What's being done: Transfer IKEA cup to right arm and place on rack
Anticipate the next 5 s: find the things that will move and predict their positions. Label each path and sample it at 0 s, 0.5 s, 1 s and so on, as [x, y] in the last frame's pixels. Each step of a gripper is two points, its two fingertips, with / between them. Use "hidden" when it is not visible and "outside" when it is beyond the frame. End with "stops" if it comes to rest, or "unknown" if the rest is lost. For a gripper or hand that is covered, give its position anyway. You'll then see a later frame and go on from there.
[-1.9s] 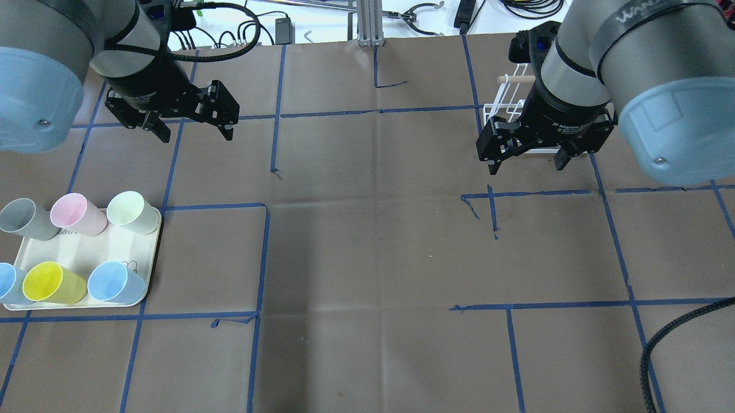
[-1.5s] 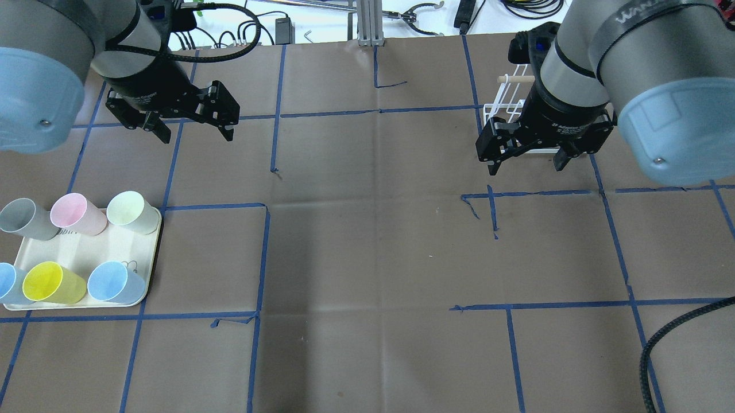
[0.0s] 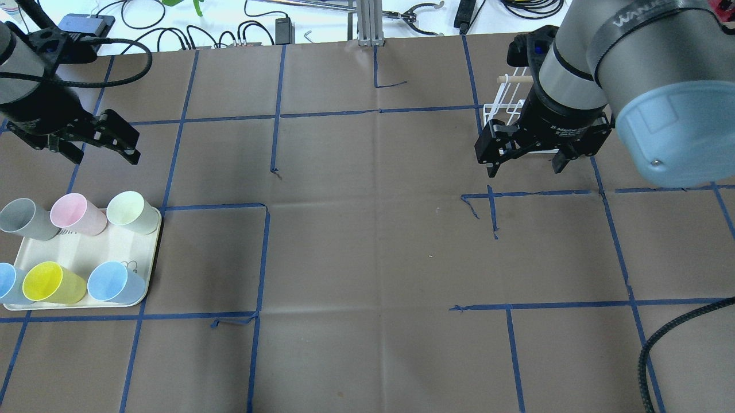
pale whitish-green cup: [133, 213] [133, 213] [133, 213] [133, 213] [133, 213] [133, 213] [133, 213] [124, 211] [89, 179] [70, 140] [157, 106]
robot's left gripper: [85, 159]/[138, 159] [67, 169]/[116, 168] [99, 184]/[143, 184] [112, 198]/[153, 199] [113, 207]/[153, 207] [119, 210]/[158, 209] [124, 213]/[157, 212] [137, 208]/[138, 208] [102, 179]/[103, 179] [82, 131]/[83, 131] [163, 98]/[164, 98]
robot's right gripper: [491, 173]/[551, 169] [491, 173]/[550, 170] [491, 173]/[550, 170] [491, 173]/[550, 170] [491, 173]/[550, 170] [473, 164]/[529, 162] [433, 145]/[482, 148] [403, 109]/[444, 133] [402, 102]/[427, 144] [399, 116]/[412, 161] [399, 113]/[411, 157]

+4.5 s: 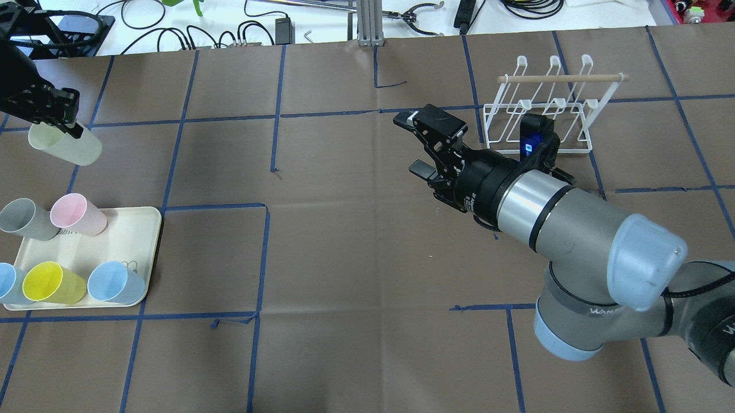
pale whitish-green cup: [65, 142] [152, 108] [225, 65] [284, 68] [327, 104] [336, 117] [341, 127] stops
robot's left gripper: [79, 133]/[80, 133] [158, 100]/[159, 100] [223, 55]/[223, 54] [282, 69]/[283, 70] [328, 114]/[329, 114] [341, 134]/[341, 135] [342, 142]/[343, 143] stops
robot's right gripper: [398, 116]/[412, 162] [399, 113]/[411, 157] [401, 114]/[413, 158] [413, 109]/[417, 158] [424, 103]/[421, 156] [408, 105]/[406, 157] [387, 93]/[388, 145] [369, 88]/[372, 140] [354, 89]/[359, 140] [346, 94]/[352, 142] [342, 98]/[347, 138]

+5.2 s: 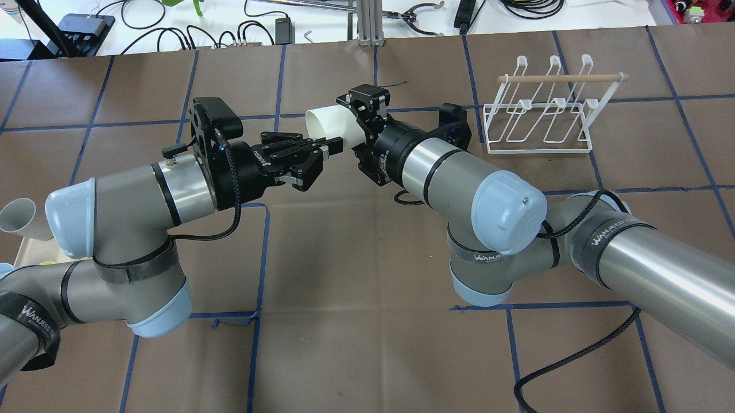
pale whitish-green cup: [339, 127] [339, 127] [348, 117] [380, 90] [432, 62] [475, 53] [517, 43] [524, 49] [520, 54] [516, 64] [514, 74]
robot's left gripper: [342, 141]/[342, 142] [338, 137]/[344, 141] [313, 128]/[344, 146] [252, 109]/[285, 116] [197, 91]/[235, 82] [180, 93]/[227, 78] [151, 132]/[208, 118] [127, 163]/[188, 159] [66, 212]/[125, 211] [42, 261]/[98, 261] [60, 268]/[113, 268]
robot's right gripper: [341, 100]/[346, 136] [341, 101]/[345, 137] [344, 93]/[349, 129] [381, 59]/[387, 94] [443, 24]/[460, 50] [492, 3]/[521, 14] [517, 12]/[549, 15] [517, 24]/[548, 25] [513, 29]/[543, 29] [509, 35]/[540, 36] [504, 33]/[547, 34]

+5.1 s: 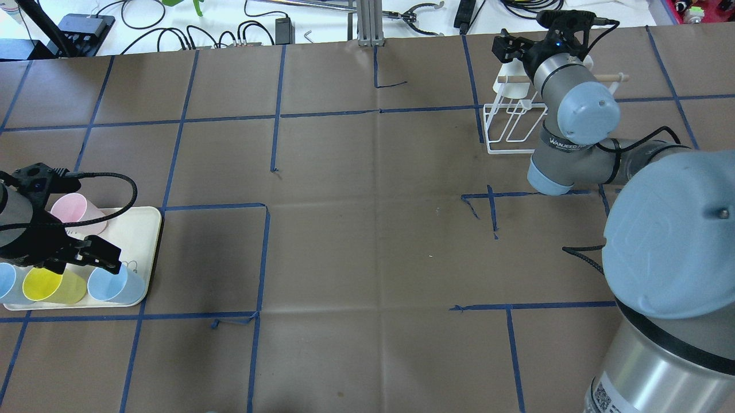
light blue cup: [116, 283] [116, 283] [116, 283] [116, 283] [102, 272] [69, 246] [56, 189] [120, 103] [230, 40] [284, 38] [318, 59]
robot's left gripper: [65, 268]/[117, 268] [92, 272]/[138, 272] [102, 276]/[146, 275] [105, 285]/[147, 284] [116, 289]/[130, 288] [92, 257]/[93, 257] [42, 186]/[43, 186] [123, 105]/[124, 105] [228, 37]/[229, 37] [279, 35]/[280, 35] [327, 84]/[328, 84]
robot's right gripper: [504, 32]/[547, 32] [499, 10]/[544, 14] [473, 8]/[516, 26] [426, 34]/[450, 72] [429, 25]/[429, 76] [432, 25]/[427, 78] [432, 26]/[427, 79] [431, 30]/[426, 81] stops

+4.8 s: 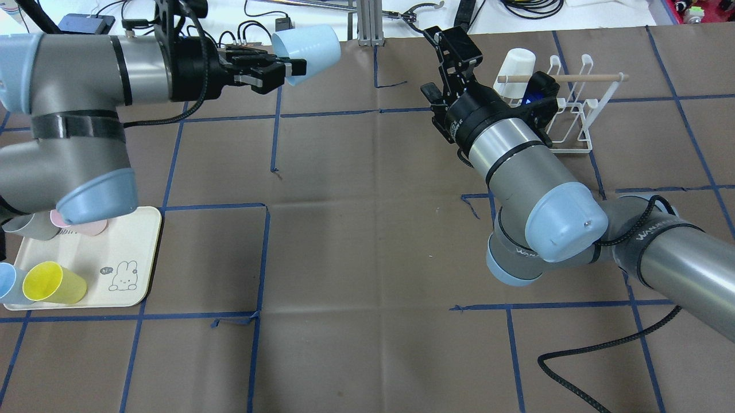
light blue cup: [307, 52] [332, 68] [338, 75] [340, 79] [341, 80] [340, 80] [338, 79] [338, 79] [367, 64] [422, 39] [495, 19]
robot's left gripper: [305, 65]/[305, 65] [335, 87]/[336, 87] [338, 91]/[338, 92] [340, 96]/[340, 97] [340, 97]/[341, 97] [340, 96]/[340, 97] [339, 95]/[340, 96] [324, 86]/[343, 96] [267, 71]/[297, 80] [212, 63]/[245, 59] [189, 65]/[232, 52]
robot's right gripper: [430, 32]/[426, 83] [419, 50]/[418, 100] [387, 65]/[391, 116] [368, 53]/[374, 105] [352, 45]/[359, 96] [345, 43]/[352, 93] [341, 50]/[347, 87] [341, 50]/[346, 86] [352, 42]/[356, 78] [431, 7]/[440, 40] outside/[517, 6]

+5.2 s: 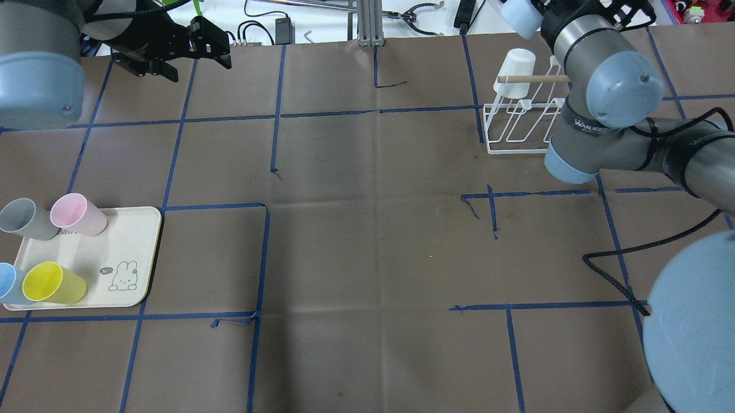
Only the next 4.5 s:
light blue cup: [524, 13] [585, 3] [599, 15] [596, 36] [591, 51] [581, 76] stops
robot's left gripper: [178, 76]/[226, 64] [147, 112]/[206, 103] [166, 143]/[226, 136] stops
robot's right gripper: outside outside outside [586, 17]/[618, 20] [582, 28]/[613, 31] [574, 36]/[616, 41] [579, 24]/[624, 29] [574, 15]/[621, 21] [532, 42]/[579, 46] [494, 80]/[545, 82]

